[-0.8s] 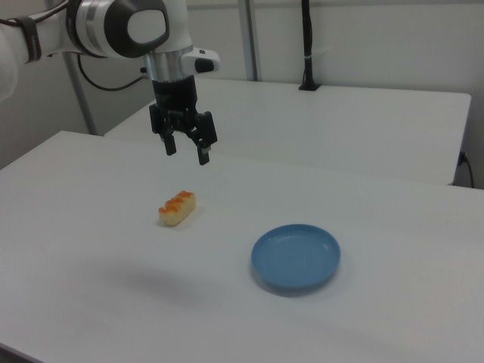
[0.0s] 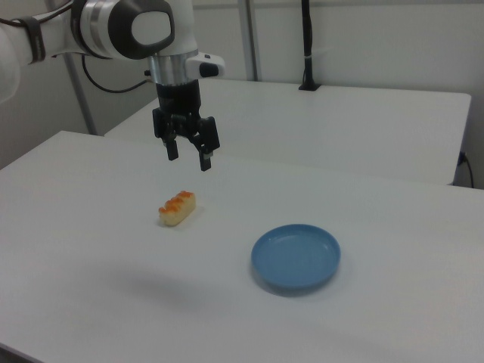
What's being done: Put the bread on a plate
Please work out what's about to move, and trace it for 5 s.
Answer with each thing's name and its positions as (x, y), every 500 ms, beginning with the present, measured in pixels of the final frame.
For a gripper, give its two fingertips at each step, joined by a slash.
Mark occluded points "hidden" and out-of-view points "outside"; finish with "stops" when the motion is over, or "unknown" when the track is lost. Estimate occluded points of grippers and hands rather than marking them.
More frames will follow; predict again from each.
bread with orange topping: (178, 208) (178, 208) (178, 208) (178, 208) (197, 202) (223, 193) (248, 185) (277, 220) (292, 242) (289, 247) (287, 251)
gripper: (205, 169)/(175, 160) (207, 179)/(181, 167) (178, 186)/(155, 176) (181, 206)/(159, 197) (180, 215)/(164, 208) (182, 188)/(172, 185) (252, 191)/(239, 186) (298, 231)/(284, 225) (309, 249)/(281, 237) (294, 227)/(264, 215) (214, 174)/(187, 164)

